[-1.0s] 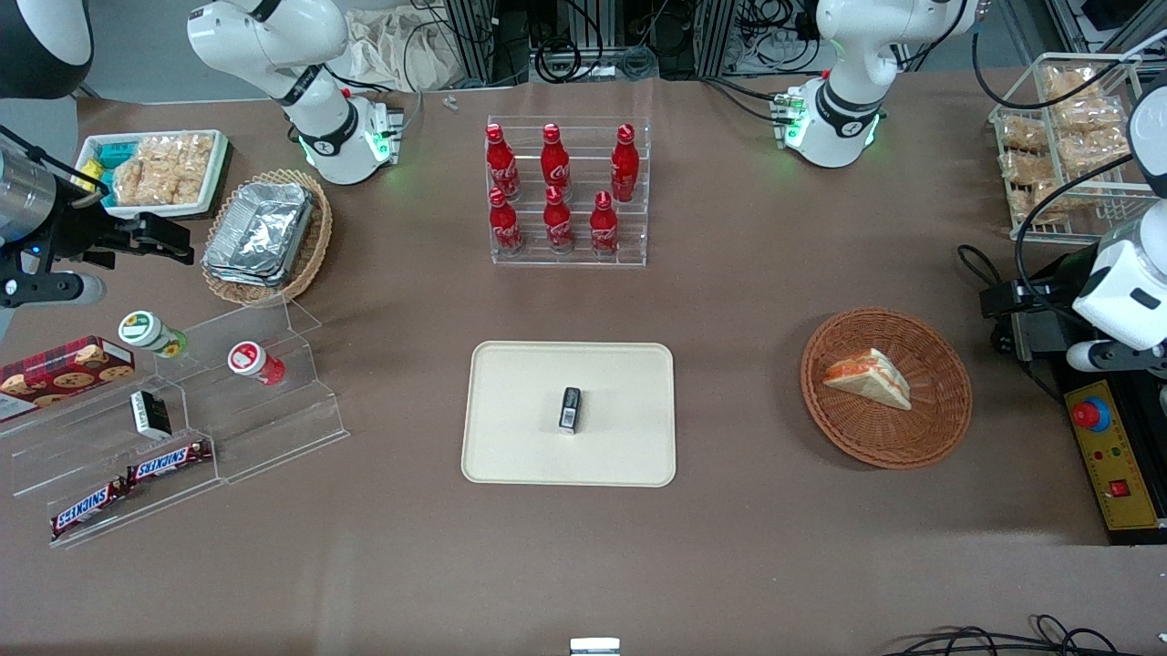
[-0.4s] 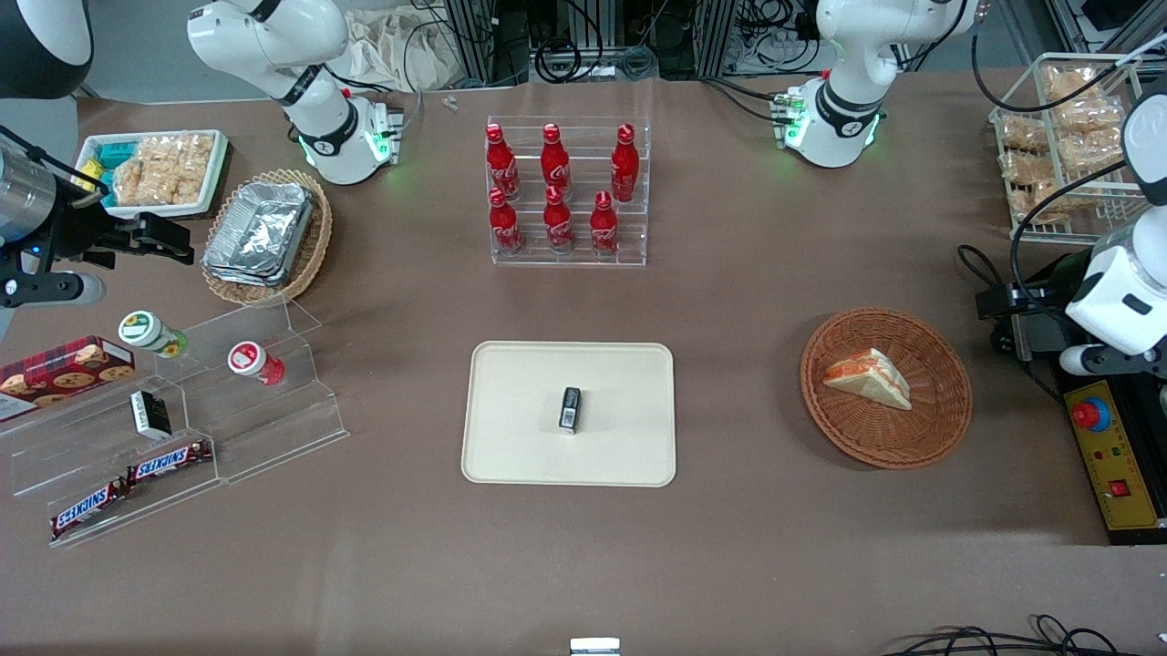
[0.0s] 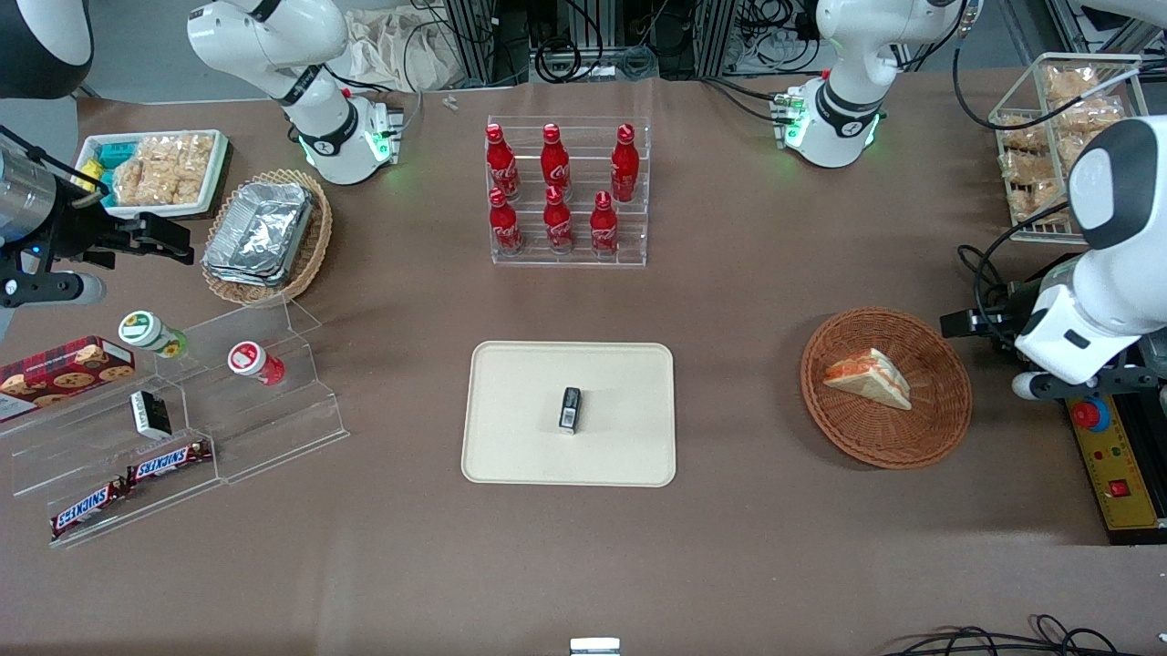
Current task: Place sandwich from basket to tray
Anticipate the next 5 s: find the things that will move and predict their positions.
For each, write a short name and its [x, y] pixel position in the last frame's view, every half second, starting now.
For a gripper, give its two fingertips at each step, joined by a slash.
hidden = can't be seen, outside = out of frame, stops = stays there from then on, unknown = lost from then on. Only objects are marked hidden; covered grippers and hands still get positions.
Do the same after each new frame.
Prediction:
triangular sandwich: [870, 379] [870, 379] [870, 379] [870, 379] [870, 379] [870, 379] [870, 379] [870, 379] [869, 374] [868, 363] [866, 351]
gripper: [947, 343]/[1013, 336] [924, 356]/[982, 336] [903, 356]/[954, 331] [898, 389]/[928, 348] [894, 391]/[909, 347] [888, 392]/[899, 349] [886, 394]/[896, 351] [881, 390]/[891, 350] [883, 382]/[887, 363] [893, 366]/[895, 358] [889, 353]/[892, 346]

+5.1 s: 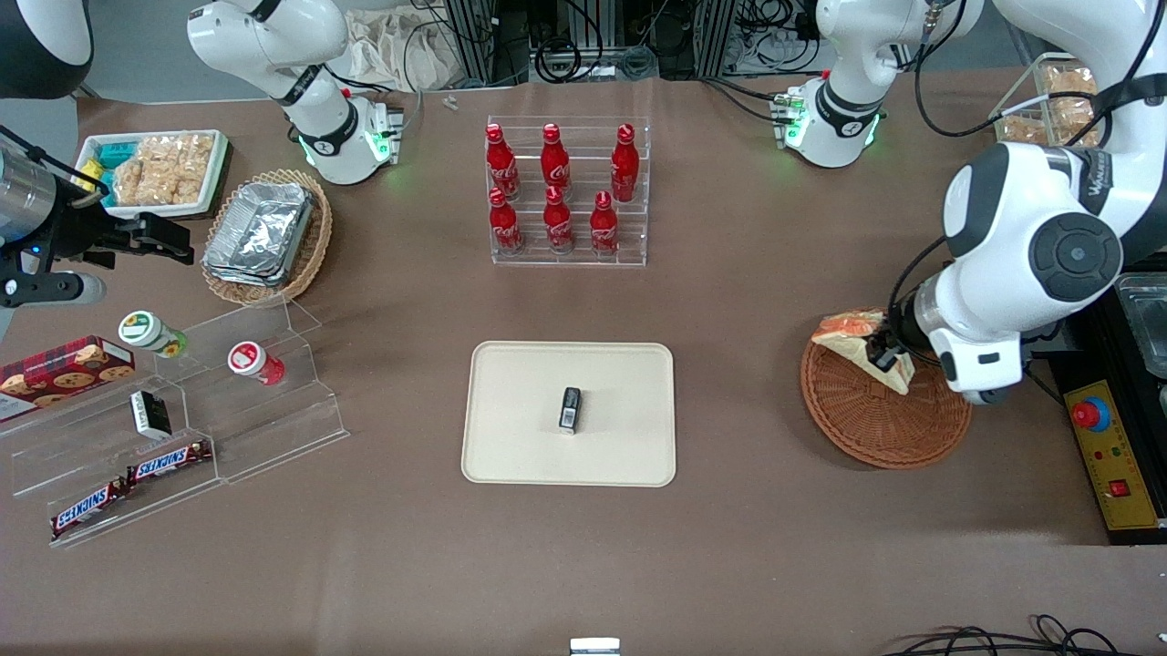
triangular sandwich: [866, 348] [779, 322] [704, 353] [676, 376] [648, 399] stops
gripper: [880, 350]/[885, 342] [785, 317]/[793, 313] [704, 346]/[712, 344] [664, 374]/[672, 373] [647, 399]/[655, 399] [637, 401]/[661, 401] [625, 399]/[675, 398] [634, 400]/[685, 394] [693, 370]/[751, 369] [811, 340]/[878, 349] [946, 327]/[1021, 334]

